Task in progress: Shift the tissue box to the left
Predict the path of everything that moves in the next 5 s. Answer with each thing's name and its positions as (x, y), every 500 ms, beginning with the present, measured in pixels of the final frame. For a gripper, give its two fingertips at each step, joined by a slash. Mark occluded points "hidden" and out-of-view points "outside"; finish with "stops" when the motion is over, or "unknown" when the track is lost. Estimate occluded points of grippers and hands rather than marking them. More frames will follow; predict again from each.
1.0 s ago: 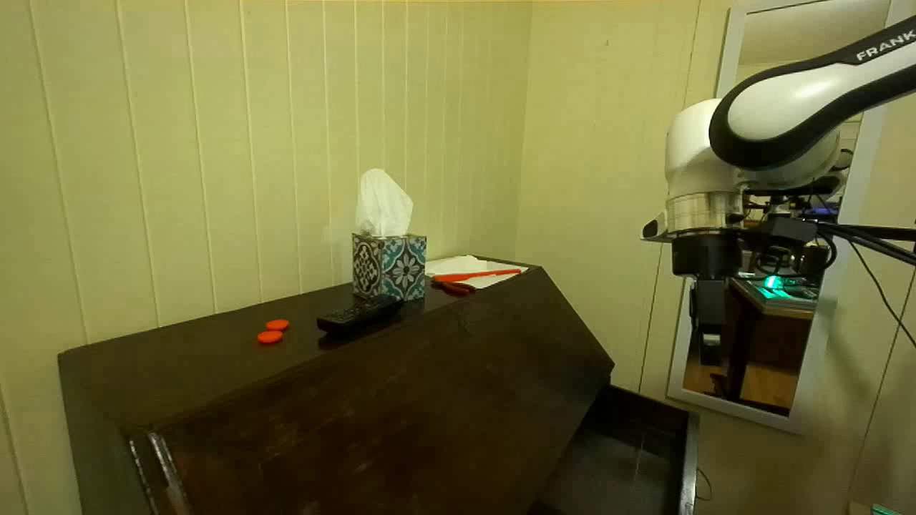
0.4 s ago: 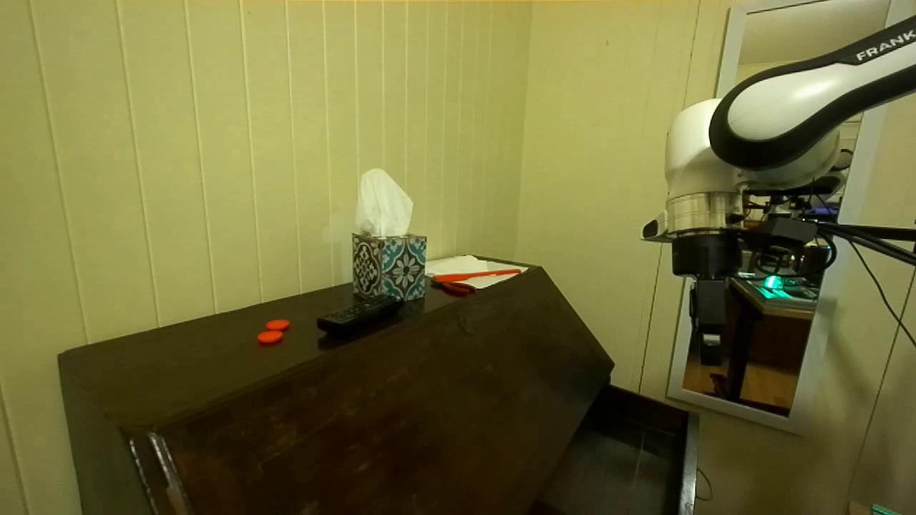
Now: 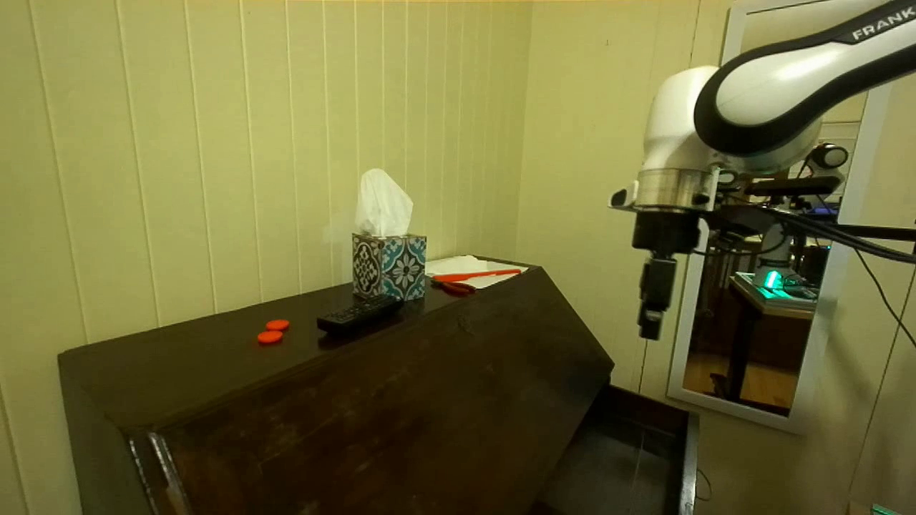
gripper: (647, 326)/(650, 337) (533, 268)/(520, 279) (483, 239)/(457, 241) (476, 235)/(449, 236) (451, 218)/(422, 220) (443, 226)/(411, 228) (436, 233)/(402, 233) (430, 239)/(402, 238) (435, 239)/(401, 237) (430, 246)/(399, 242) (416, 242)/(405, 240)

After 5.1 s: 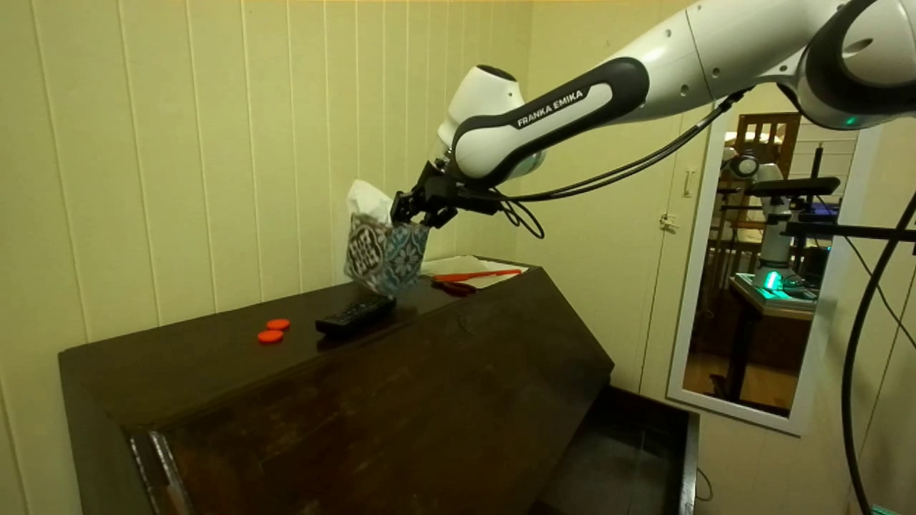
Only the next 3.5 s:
patterned tissue box: (385, 250) (360, 194) (288, 220) (224, 292) (198, 312) stops
gripper: (415, 236)/(409, 235) (397, 200)/(397, 200) (334, 219)/(334, 219) (280, 263)/(280, 263) (246, 271)/(242, 273) (256, 242)/(221, 259) (291, 185)/(233, 200) (436, 118)/(393, 113)

